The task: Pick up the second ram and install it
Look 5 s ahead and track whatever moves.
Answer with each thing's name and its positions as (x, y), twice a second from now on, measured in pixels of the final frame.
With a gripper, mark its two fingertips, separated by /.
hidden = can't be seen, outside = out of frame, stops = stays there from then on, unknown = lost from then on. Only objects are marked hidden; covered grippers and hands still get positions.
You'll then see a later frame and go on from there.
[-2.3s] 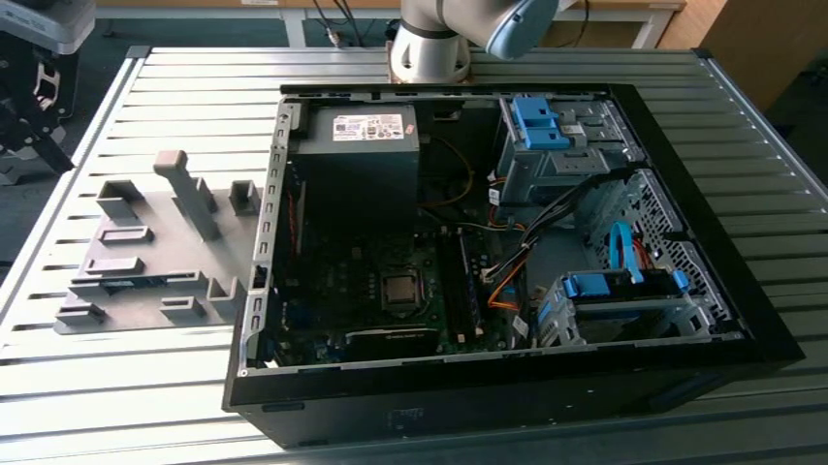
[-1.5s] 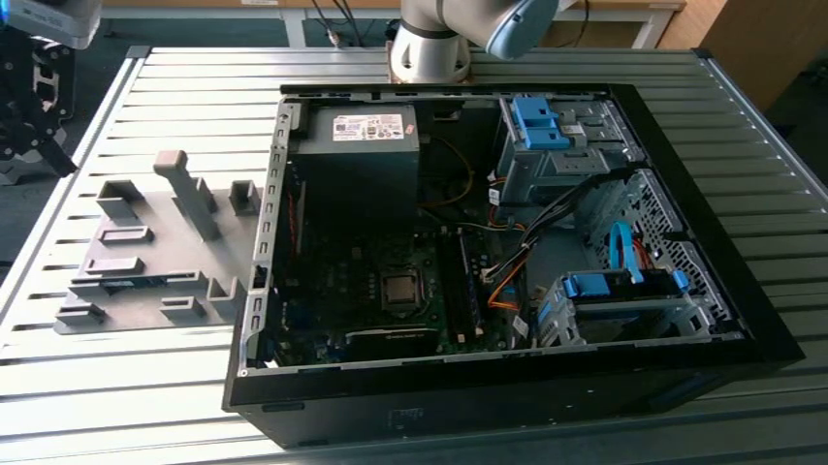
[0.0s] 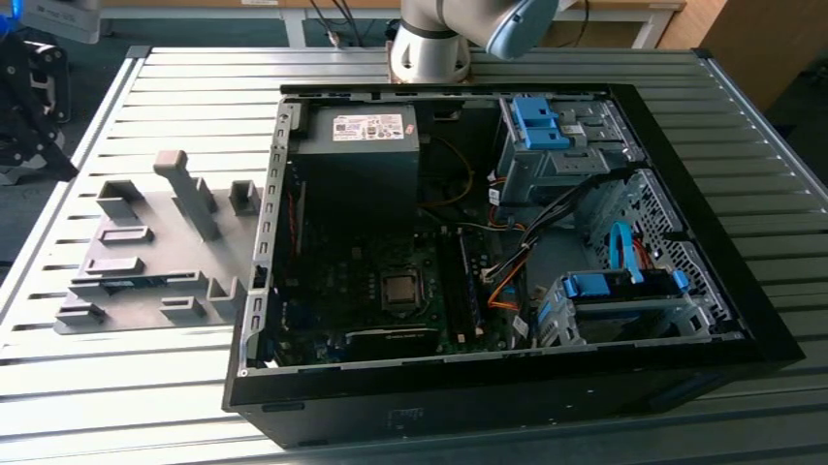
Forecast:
gripper: (61, 187)/(61, 188) (59, 189)/(59, 189) (59, 190)/(59, 190) (60, 190)/(59, 190) (60, 190)/(59, 191) (63, 190)/(57, 198) (67, 189)/(53, 206) (67, 190)/(54, 207) (67, 190)/(54, 207) (69, 192)/(55, 209) (72, 197)/(59, 214)

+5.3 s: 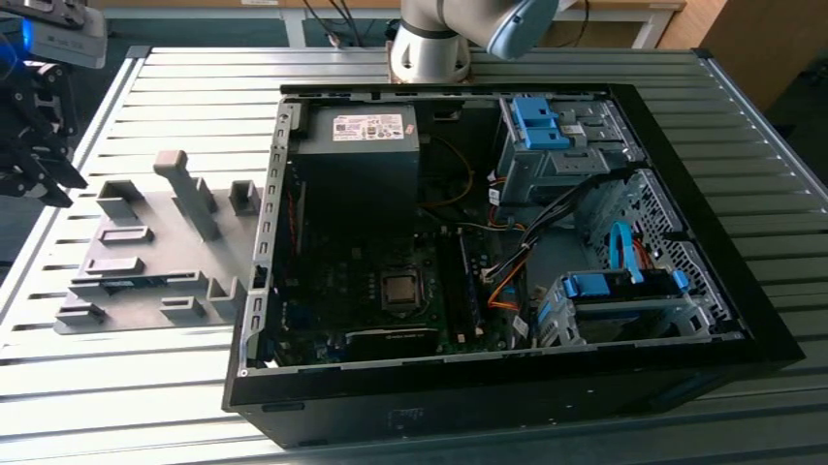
gripper: (73, 198)/(60, 215) (75, 200)/(62, 217) (75, 200)/(62, 218) (75, 203)/(63, 221) (76, 205)/(65, 223) (76, 206)/(65, 224) (77, 207)/(66, 225) (79, 209)/(68, 227) (80, 212)/(70, 230) (82, 216)/(71, 234) (84, 223)/(74, 240)

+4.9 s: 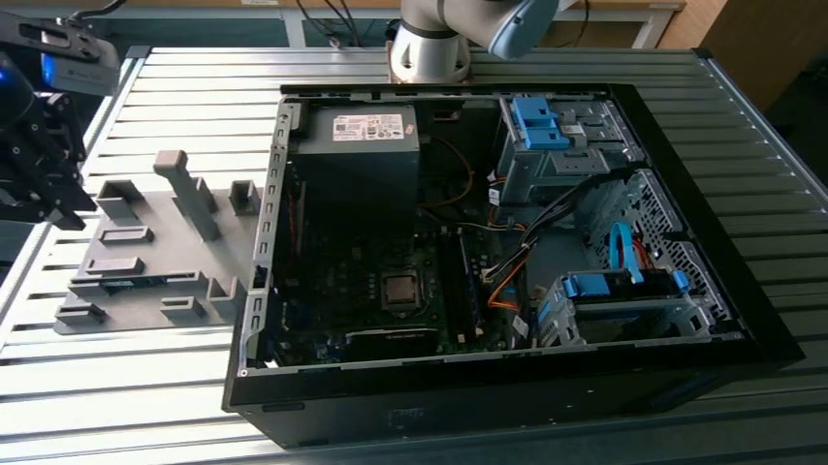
gripper: (84, 221)/(73, 239) (88, 228)/(78, 246) (95, 229)/(81, 255) (99, 233)/(84, 262) (101, 237)/(87, 266) (101, 237)/(88, 266) (103, 239)/(89, 267) (105, 241)/(92, 269) (107, 243)/(94, 271) stops

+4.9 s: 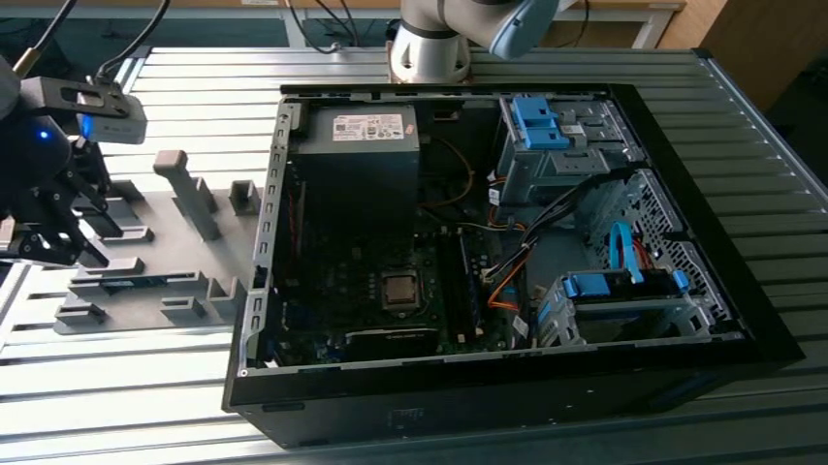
gripper: (110, 246)/(97, 274) (111, 246)/(98, 274) (111, 247)/(98, 275) (114, 250)/(101, 278) (116, 254)/(104, 282) (117, 257)/(106, 285) (118, 258)/(106, 285) (118, 258)/(106, 286) (119, 258)/(108, 286) (122, 262)/(111, 290) (125, 264)/(114, 291)

